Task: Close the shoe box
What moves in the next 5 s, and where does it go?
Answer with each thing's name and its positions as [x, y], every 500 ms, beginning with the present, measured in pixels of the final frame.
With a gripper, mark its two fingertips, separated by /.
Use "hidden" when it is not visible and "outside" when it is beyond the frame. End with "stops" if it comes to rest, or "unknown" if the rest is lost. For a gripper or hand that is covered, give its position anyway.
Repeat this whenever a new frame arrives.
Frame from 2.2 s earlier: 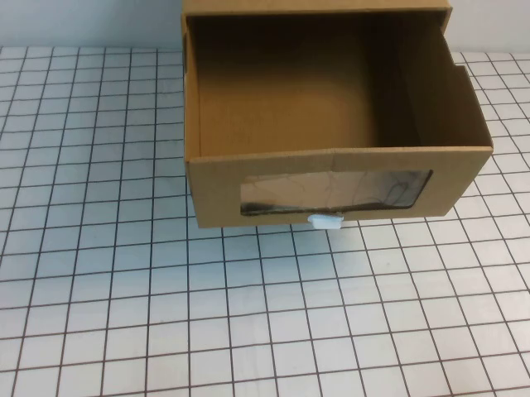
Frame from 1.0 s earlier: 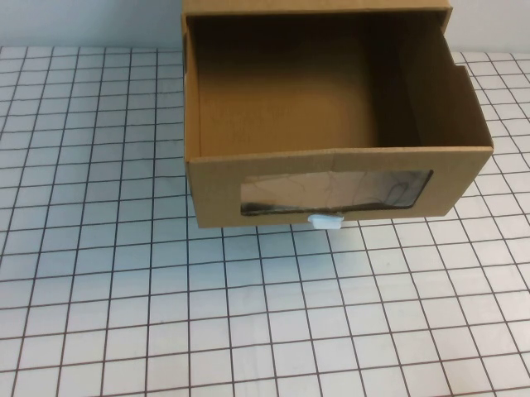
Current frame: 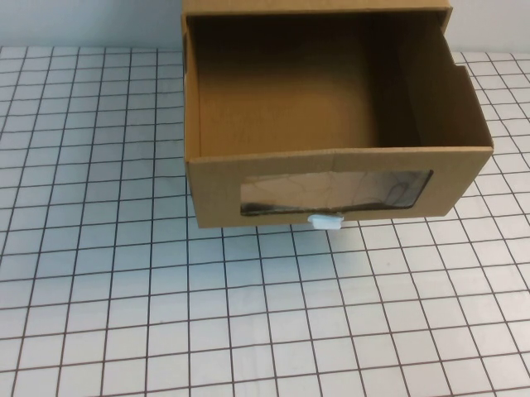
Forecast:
brown cardboard shoe box drawer: [326, 120] [326, 120] [326, 120] [326, 120] [326, 117] [323, 101] [320, 84] [321, 66] [327, 60] [315, 72] [314, 71]
robot's left gripper: outside outside outside [21, 20]/[21, 20] outside outside outside outside outside outside outside
robot's right gripper: outside outside outside outside [336, 226]/[336, 226] [311, 264]/[311, 264] [322, 142]/[322, 142] [305, 95]/[305, 95] [295, 93]/[295, 93] [308, 136]/[308, 136] [288, 137]/[288, 136]

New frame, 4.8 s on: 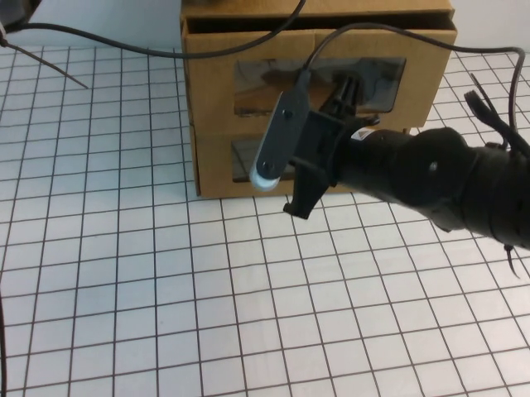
robot's left gripper: outside outside outside outside outside outside outside [47, 381]/[48, 381] outside stops
robot's right gripper: [295, 141]/[295, 141] [323, 86]/[323, 86] [326, 57]/[326, 57] outside outside outside outside outside outside outside outside

